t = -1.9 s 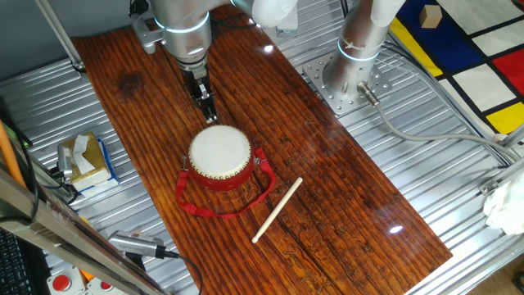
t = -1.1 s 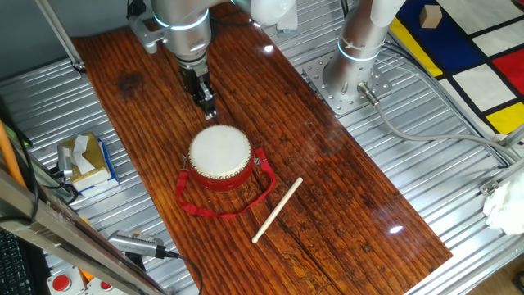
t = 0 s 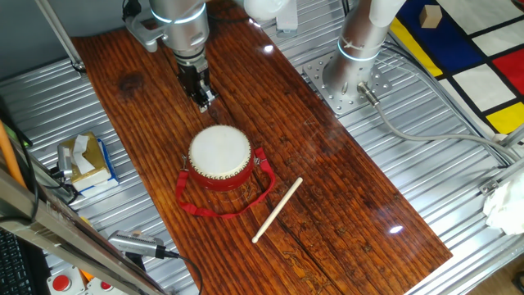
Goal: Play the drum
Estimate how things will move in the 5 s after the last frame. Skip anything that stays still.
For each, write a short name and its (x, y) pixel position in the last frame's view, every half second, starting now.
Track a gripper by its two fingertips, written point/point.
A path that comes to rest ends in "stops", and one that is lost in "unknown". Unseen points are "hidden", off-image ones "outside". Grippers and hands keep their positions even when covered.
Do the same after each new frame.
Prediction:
gripper: (202, 108)/(202, 108) (201, 108)/(201, 108) (200, 107)/(200, 107) (201, 107)/(201, 107) (201, 106)/(201, 106) (201, 107)/(201, 107) (204, 110)/(204, 110) (218, 133)/(218, 133) (237, 164)/(234, 160) (249, 182)/(242, 175) (254, 188)/(241, 175)

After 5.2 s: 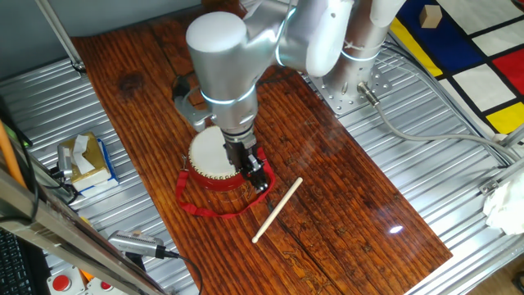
gripper: (257, 189)/(239, 171) (245, 194)/(235, 180) (219, 206)/(218, 206) (234, 195)/(234, 195) (243, 187)/(243, 187) (242, 188)/(242, 188) (242, 189)/(242, 189) (242, 188)/(242, 188) (249, 185)/(249, 185) (266, 183)/(262, 178) (283, 189)/(270, 175)

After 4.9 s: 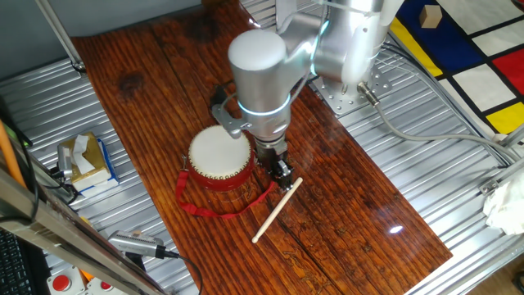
gripper: (281, 188)/(269, 175) (285, 185)/(275, 176) (287, 185)/(277, 176) (287, 184)/(277, 175) (283, 181)/(281, 180) (282, 180)/(282, 180) (282, 180)/(282, 180) (286, 183)/(286, 183) (289, 186)/(288, 185) (294, 191)/(284, 184) (295, 192)/(284, 185)

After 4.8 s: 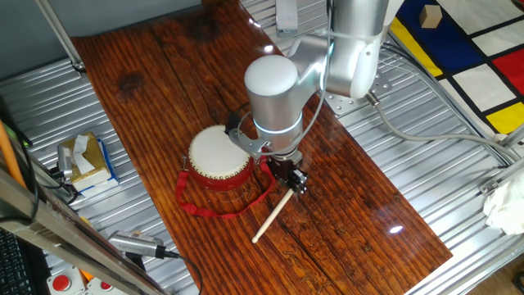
wooden drumstick: (278, 210) (278, 210) (277, 208) (275, 206) (273, 204) (276, 201) (278, 198) (277, 195) (274, 191) (273, 186) (273, 179)
gripper: (295, 192)/(284, 185) (296, 196)/(285, 189) (296, 196)/(287, 190) (292, 194)/(289, 192) (292, 185)/(289, 183) (297, 180)/(294, 177) (297, 180)/(293, 178) (296, 179)/(293, 176) (295, 174)/(292, 171) (292, 171)/(289, 168) (292, 164)/(289, 161)

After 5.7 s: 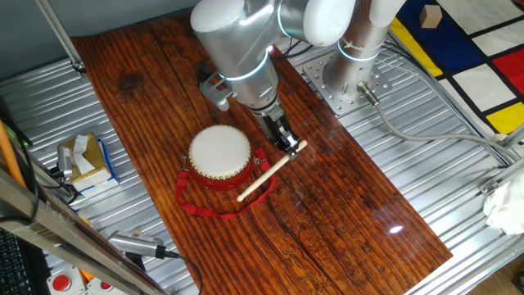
wooden drumstick: (272, 170) (272, 161) (270, 149) (263, 145) (263, 142) (262, 137) (261, 131) (259, 126) (255, 122) stops
gripper: (291, 156)/(289, 153) (290, 146)/(288, 144) (287, 132)/(285, 130) (280, 128)/(277, 126) (279, 125)/(277, 123) (278, 117)/(275, 115) (277, 112)/(274, 110) (277, 112)/(274, 109) (276, 109)/(274, 107) (271, 117)/(269, 115) (273, 111)/(271, 109)

